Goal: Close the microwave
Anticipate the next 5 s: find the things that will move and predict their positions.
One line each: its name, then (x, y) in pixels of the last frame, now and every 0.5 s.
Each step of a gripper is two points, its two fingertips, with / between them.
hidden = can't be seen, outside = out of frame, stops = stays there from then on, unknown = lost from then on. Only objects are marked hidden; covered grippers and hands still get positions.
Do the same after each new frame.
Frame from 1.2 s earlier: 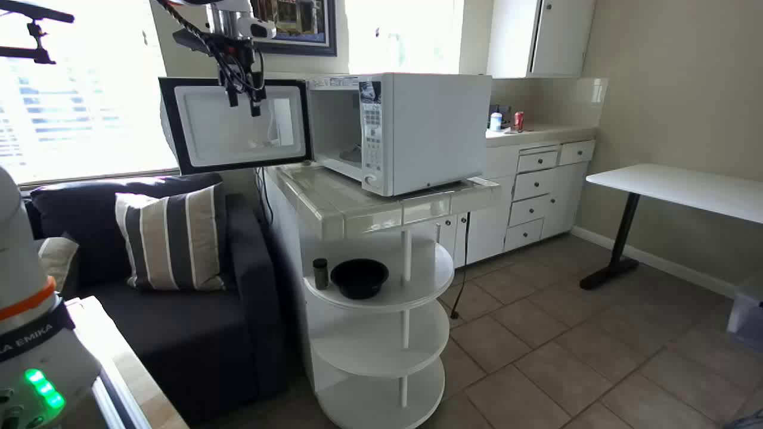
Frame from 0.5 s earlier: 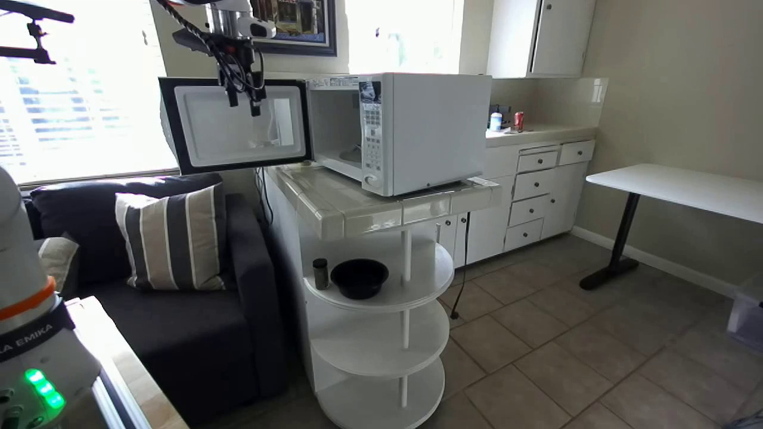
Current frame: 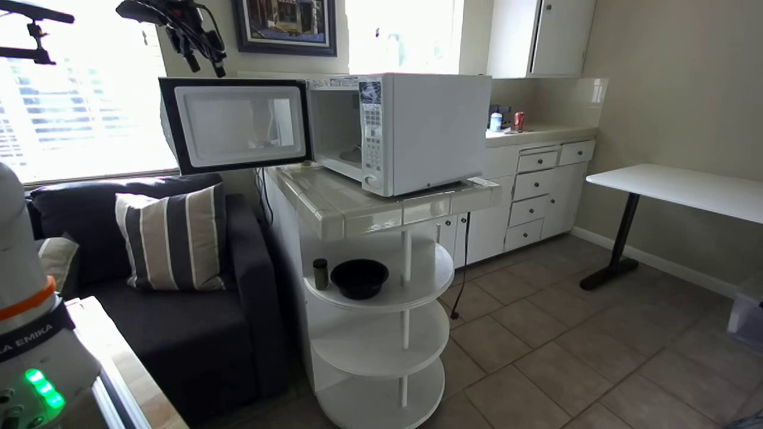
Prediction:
white microwave door: (237, 124) (237, 124) (237, 124) (237, 124) (237, 124) (237, 124) (237, 124) (238, 126) (244, 127) (260, 128) (283, 129)
gripper: (223, 76)/(199, 71) (182, 36)/(166, 38) (176, 52)/(175, 52) (183, 69)/(183, 69) (184, 75)/(183, 75) (178, 74)/(178, 74) (178, 79)/(177, 79) (196, 85)/(195, 85) (214, 88)/(214, 88) (234, 87)/(234, 87) (262, 100)/(262, 101)

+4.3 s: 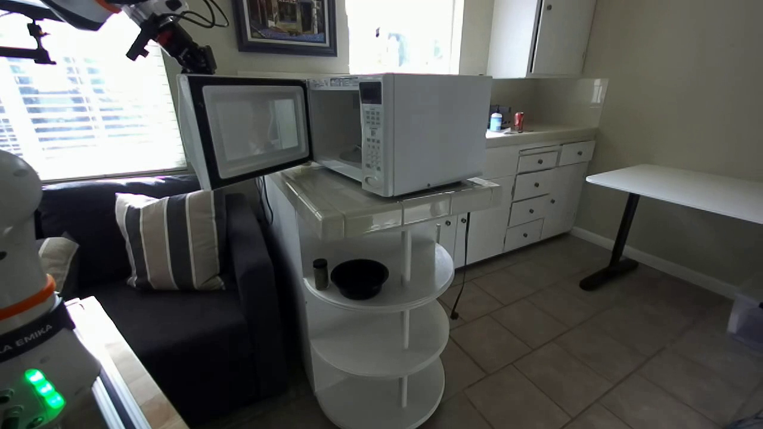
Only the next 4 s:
white microwave door: (249, 127) (272, 128) (295, 130) (319, 129) (329, 128) stops
gripper: (224, 88)/(224, 88) (248, 92)/(248, 93) (279, 107)/(279, 108) (311, 110)/(311, 110) (330, 106)/(330, 106) (332, 108)/(332, 108) (316, 109)/(316, 109) (302, 104)/(292, 110) (282, 85)/(249, 86)

